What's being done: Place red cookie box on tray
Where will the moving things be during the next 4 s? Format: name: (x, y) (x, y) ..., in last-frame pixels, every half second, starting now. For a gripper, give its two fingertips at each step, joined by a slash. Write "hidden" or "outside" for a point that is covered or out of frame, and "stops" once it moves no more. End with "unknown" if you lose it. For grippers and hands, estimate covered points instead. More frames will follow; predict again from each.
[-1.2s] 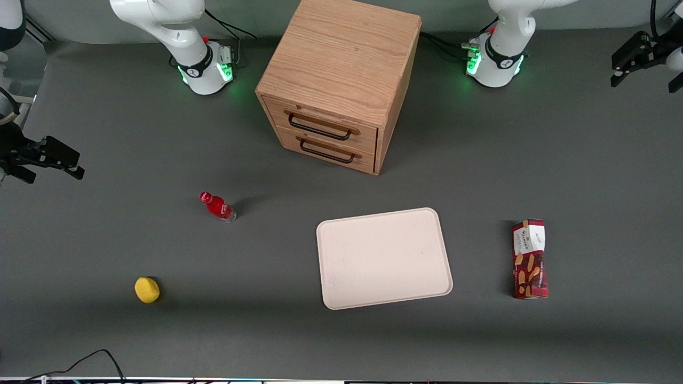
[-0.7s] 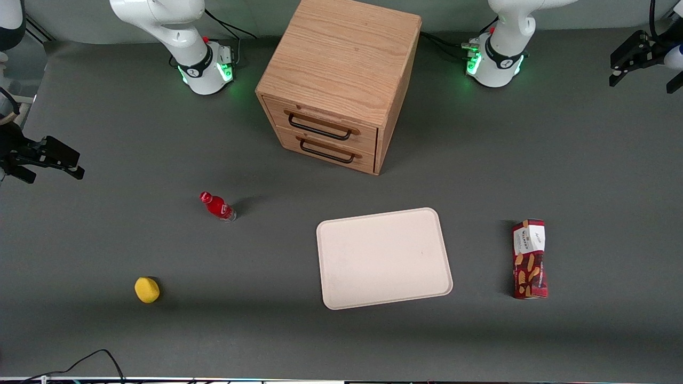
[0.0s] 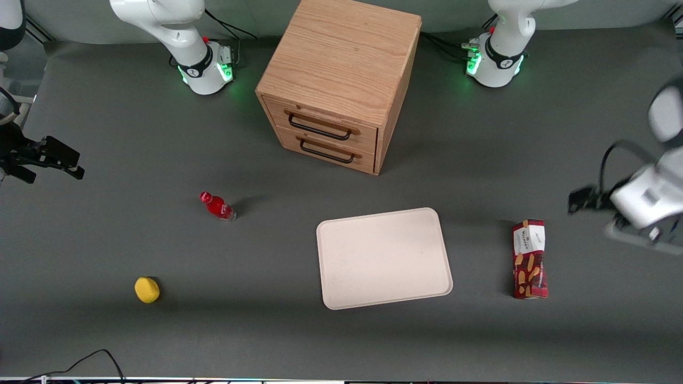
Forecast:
red cookie box: (529, 259) (529, 259) (529, 259) (533, 258) (502, 242) (463, 234) (446, 242) (429, 249) (428, 250)
gripper: (571, 210)/(613, 220) (524, 266)/(557, 273) (521, 270)/(548, 275) (531, 273)/(535, 273) (519, 255)/(523, 255) (436, 246)/(440, 245) (425, 261)/(429, 260) (422, 268)/(441, 265) (482, 233)/(523, 231)

